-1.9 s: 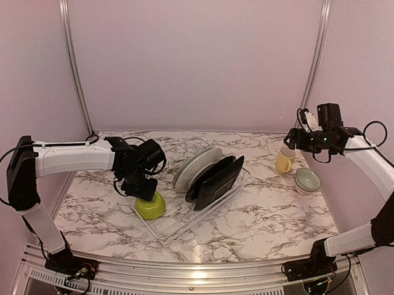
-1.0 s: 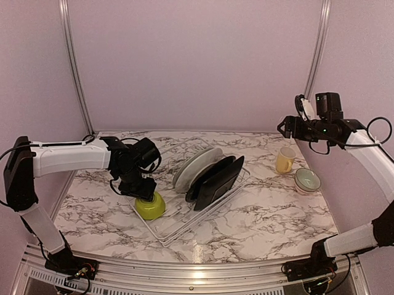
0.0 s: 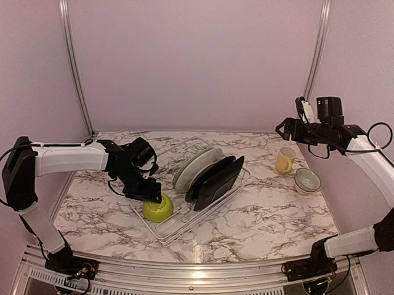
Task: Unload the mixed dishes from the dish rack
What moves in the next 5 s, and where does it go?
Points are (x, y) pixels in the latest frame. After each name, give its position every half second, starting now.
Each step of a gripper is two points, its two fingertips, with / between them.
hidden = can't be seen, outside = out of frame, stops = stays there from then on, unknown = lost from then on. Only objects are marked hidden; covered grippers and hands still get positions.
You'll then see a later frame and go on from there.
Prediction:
lime green bowl: (158, 208) (159, 206) (161, 205) (161, 205) (160, 205) (158, 206) (158, 206) (158, 206) (161, 205) (166, 203) (166, 203)
robot's left gripper: (143, 199)/(160, 202) (145, 200)/(158, 201) (147, 199)/(154, 200) (149, 197)/(153, 198) (147, 199)/(153, 200) (149, 196)/(149, 196) (143, 194)/(153, 197) (142, 193)/(163, 193) (147, 198)/(167, 198) (151, 198)/(170, 196) (151, 199)/(170, 197)
robot's right gripper: (276, 129)/(292, 133) (275, 128)/(290, 132) (273, 128)/(289, 132) (272, 125)/(288, 129) (272, 124)/(287, 127) (272, 123)/(288, 127) (262, 110)/(279, 112) (231, 114)/(250, 113) (230, 120)/(250, 118) (231, 126)/(251, 123) (230, 126)/(251, 123)

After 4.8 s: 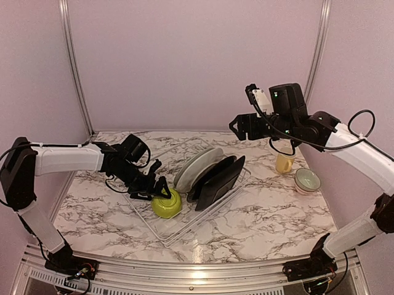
lime green bowl: (166, 203) (166, 202) (166, 202) (166, 202) (167, 203) (168, 202) (167, 203) (165, 205) (164, 208) (162, 200) (159, 174)
robot's left gripper: (151, 199)/(171, 198) (151, 193)/(169, 190) (151, 196)/(169, 192) (151, 203)/(171, 198) (154, 203)/(171, 196) (154, 201)/(169, 194) (165, 200)/(174, 191) (162, 202)/(172, 194) (170, 202)/(173, 200) (170, 196)/(170, 196) (164, 172)/(165, 172)
robot's right gripper: (231, 126)/(251, 123) (230, 129)/(251, 126) (231, 128)/(251, 126) (231, 128)/(251, 126) (230, 130)/(250, 127) (230, 130)/(249, 128) (229, 131)/(248, 128) (227, 133)/(246, 130) (226, 133)/(245, 130) (226, 132)/(245, 130) (227, 124)/(248, 120)

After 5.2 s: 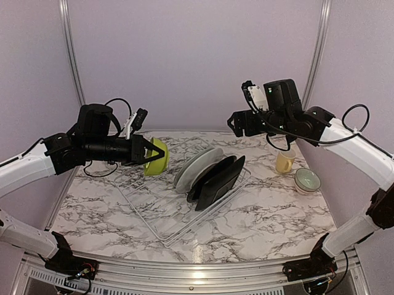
lime green bowl: (156, 157) (156, 128) (159, 117) (160, 125) (159, 124) (158, 124) hidden (152, 112) (214, 86) (269, 112) (301, 141)
robot's left gripper: (163, 155)/(164, 155) (164, 130)/(165, 130) (157, 98)/(157, 97) (153, 108)/(153, 107) (151, 111)/(150, 110) (151, 110)/(150, 109) (147, 111)/(147, 109) (136, 136)/(124, 109) (113, 141)/(116, 120) (129, 143)/(137, 131) (142, 141)/(153, 132)
robot's right gripper: (229, 123)/(251, 119) (228, 106)/(249, 103) (191, 115)/(212, 109) (163, 122)/(184, 111) (160, 128)/(181, 115) (163, 126)/(178, 118) (164, 116)/(169, 114) (161, 106)/(166, 104) (211, 82)/(216, 81) (285, 121)/(290, 122) (314, 150)/(317, 152)

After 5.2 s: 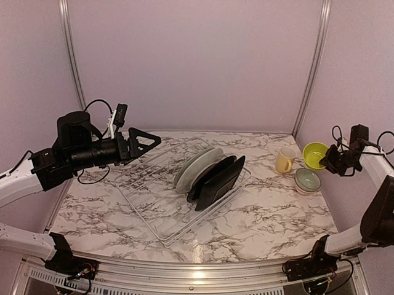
lime green bowl: (316, 155) (315, 162) (313, 169) (311, 174) (310, 176) stops
robot's left gripper: (148, 148)/(160, 140) (148, 143)/(162, 136) (154, 146)/(169, 139) (154, 145)/(169, 139) (155, 146)/(169, 140) (156, 148)/(171, 142) (158, 150)/(173, 145) (160, 152)/(174, 146) (161, 152)/(175, 147) stops
robot's right gripper: (320, 162)/(323, 165) (316, 172)/(318, 175) (314, 175)/(316, 178) (313, 177)/(318, 182) (314, 175)/(325, 183) (320, 179)/(324, 182) (318, 179)/(324, 183) (322, 179)/(329, 183) (321, 178)/(322, 179) (318, 178)/(322, 180) (313, 147)/(329, 155)

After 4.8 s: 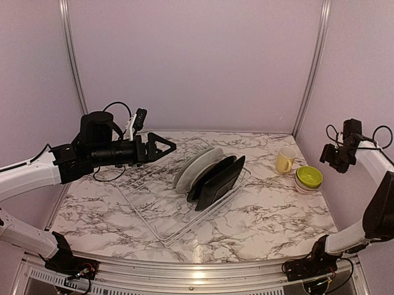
robot's left gripper: (161, 153)/(176, 147) (172, 166)/(183, 163) (188, 194)/(202, 200) (199, 189)/(211, 195) (210, 184)/(217, 189) (213, 184)/(221, 190) (217, 184)/(222, 190) (220, 187)/(222, 189) (220, 188)/(222, 190) (218, 188)/(220, 190) (218, 182)/(220, 185)
robot's right gripper: (320, 159)/(333, 166) (281, 133)/(300, 138) (291, 117)/(309, 120) (292, 116)/(311, 119) (291, 118)/(310, 120) (291, 118)/(310, 120) (293, 117)/(312, 120) stops

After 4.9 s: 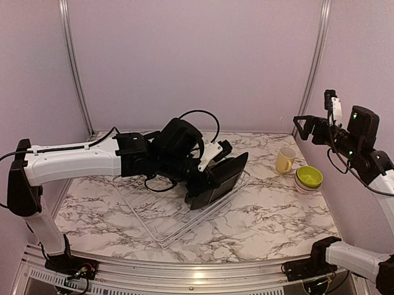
black square floral plate: (219, 181) (222, 161) (200, 116) (132, 101) (98, 133) (104, 144) (107, 155) stops
robot's left gripper: (217, 183)/(219, 186) (215, 163)/(217, 166) (192, 118)/(194, 120) (132, 102)/(135, 103) (104, 133)/(106, 134) (108, 144)/(110, 145) (110, 154)/(112, 155) (110, 152)/(115, 155) (110, 153)/(120, 160) (102, 136)/(119, 142) (106, 133)/(125, 129)
robot's right gripper: (295, 119)/(314, 121) (294, 118)/(314, 121) (295, 118)/(314, 122) (294, 120)/(313, 123) (293, 121)/(313, 124) (297, 119)/(316, 122) (297, 120)/(316, 124) (298, 122)/(317, 126) (295, 125)/(314, 129) (294, 128)/(314, 130) (288, 130)/(307, 132)

